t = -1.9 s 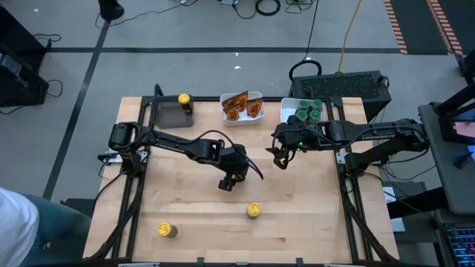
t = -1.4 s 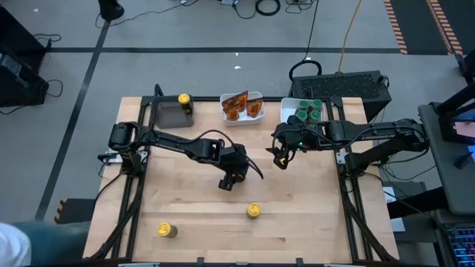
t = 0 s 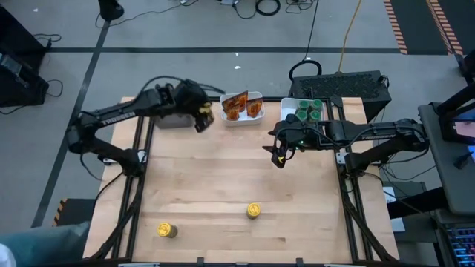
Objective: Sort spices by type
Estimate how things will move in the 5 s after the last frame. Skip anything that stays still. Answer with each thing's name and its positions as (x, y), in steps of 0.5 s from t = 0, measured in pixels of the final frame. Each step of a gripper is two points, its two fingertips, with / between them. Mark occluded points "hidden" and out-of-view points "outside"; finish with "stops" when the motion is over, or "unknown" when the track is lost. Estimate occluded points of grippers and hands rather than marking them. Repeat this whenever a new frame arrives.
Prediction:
yellow-lidded spice jar: (206, 112) (185, 100) (172, 98) (170, 100) (171, 102) stops
robot's left gripper: (205, 104)/(211, 115) (181, 93)/(188, 101) (167, 92)/(176, 97) (163, 94)/(173, 98) (167, 95)/(177, 99) (169, 98)/(178, 102) (167, 98)/(179, 102) (164, 90)/(177, 96) (173, 107)/(182, 116) (201, 134)/(201, 149) (236, 170)/(231, 189)
robot's right gripper: (263, 146)/(268, 134) (262, 146)/(268, 134) (262, 140)/(268, 129) (261, 138)/(268, 127) (261, 137)/(268, 126) (261, 137)/(268, 126) (261, 137)/(268, 126) (261, 137)/(268, 126) (261, 137)/(268, 126) (261, 150)/(265, 138) (268, 173)/(269, 160)

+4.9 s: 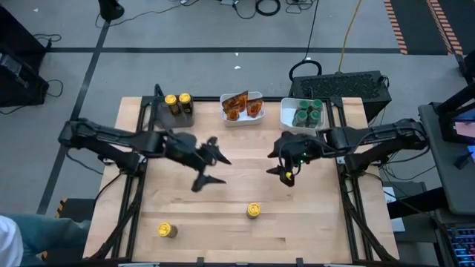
yellow-lidded spice jar: (253, 211) (253, 211) (253, 211) (253, 211) (253, 211) (253, 211) (253, 211) (253, 212) (252, 202) (235, 162) (198, 129)
robot's left gripper: (231, 163)/(226, 182) (250, 191)/(243, 210) (254, 201)/(247, 219) (259, 202)/(253, 219) (262, 204)/(256, 222) (261, 206)/(255, 223) (261, 205)/(256, 222) (260, 207)/(256, 219) (259, 197)/(256, 210) (240, 155)/(240, 169) (198, 115)/(204, 126)
robot's right gripper: (266, 170)/(268, 157) (270, 178)/(271, 165) (269, 173)/(273, 161) (269, 173)/(273, 161) (270, 173)/(274, 161) (270, 173)/(274, 161) (270, 173)/(274, 161) (270, 173)/(274, 161) (270, 173)/(274, 160) (268, 159)/(272, 145) (260, 148)/(262, 134)

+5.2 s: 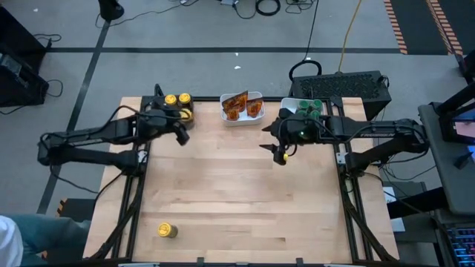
robot's left gripper: (186, 109)/(194, 119) (177, 104)/(185, 111) (178, 101)/(186, 108) (184, 104)/(192, 111) (184, 105)/(194, 113) (181, 100)/(193, 109) (190, 115)/(197, 128) (197, 154)/(193, 172) (186, 204)/(172, 220) (172, 230)/(155, 243) (176, 225)/(160, 238)
robot's right gripper: (260, 145)/(262, 131) (250, 131)/(255, 119) (239, 133)/(245, 123) (238, 132)/(244, 122) (238, 132)/(244, 122) (238, 135)/(244, 124) (238, 135)/(244, 124) (238, 138)/(243, 127) (237, 143)/(241, 132) stops

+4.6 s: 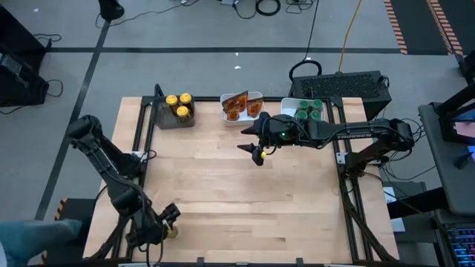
yellow-lidded spice jar: (168, 230) (168, 230) (168, 230) (169, 230) (172, 224) (178, 208) (184, 193) (183, 172) (179, 147) (174, 122) (174, 113)
robot's left gripper: (172, 231)/(155, 244) (176, 224)/(160, 237) (175, 223)/(159, 235) (175, 225)/(161, 236) (175, 225)/(161, 236) (174, 226)/(162, 235) (181, 207)/(174, 219) (180, 146)/(185, 158) (167, 119)/(177, 126) (163, 107)/(173, 113) (168, 108)/(178, 114)

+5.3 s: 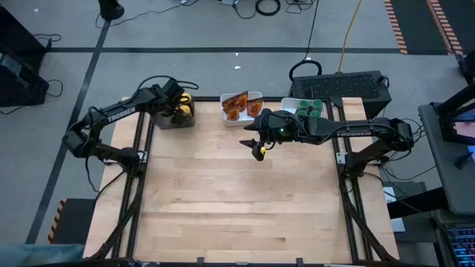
robot's left gripper: (169, 108)/(179, 115) (166, 107)/(178, 114) (164, 98)/(178, 104) (205, 96)/(212, 104) (217, 108)/(220, 120) (203, 121)/(205, 126) (189, 128)/(189, 128) (184, 134)/(184, 135) (181, 137)/(181, 137) stops
robot's right gripper: (240, 141)/(244, 129) (240, 140)/(244, 129) (240, 140)/(244, 128) (248, 128)/(253, 116) (264, 127)/(266, 117) (278, 127)/(279, 127) (286, 125)/(286, 125) (290, 130)/(290, 130) (294, 128)/(294, 128) stops

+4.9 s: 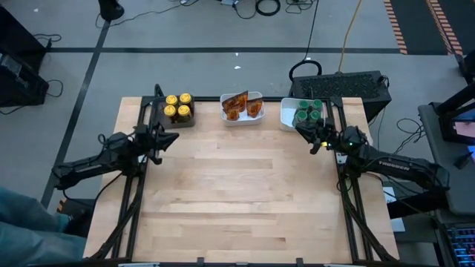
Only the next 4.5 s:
robot's right gripper: (295, 126)/(295, 126) (296, 130)/(296, 130) (298, 135)/(298, 135) stops

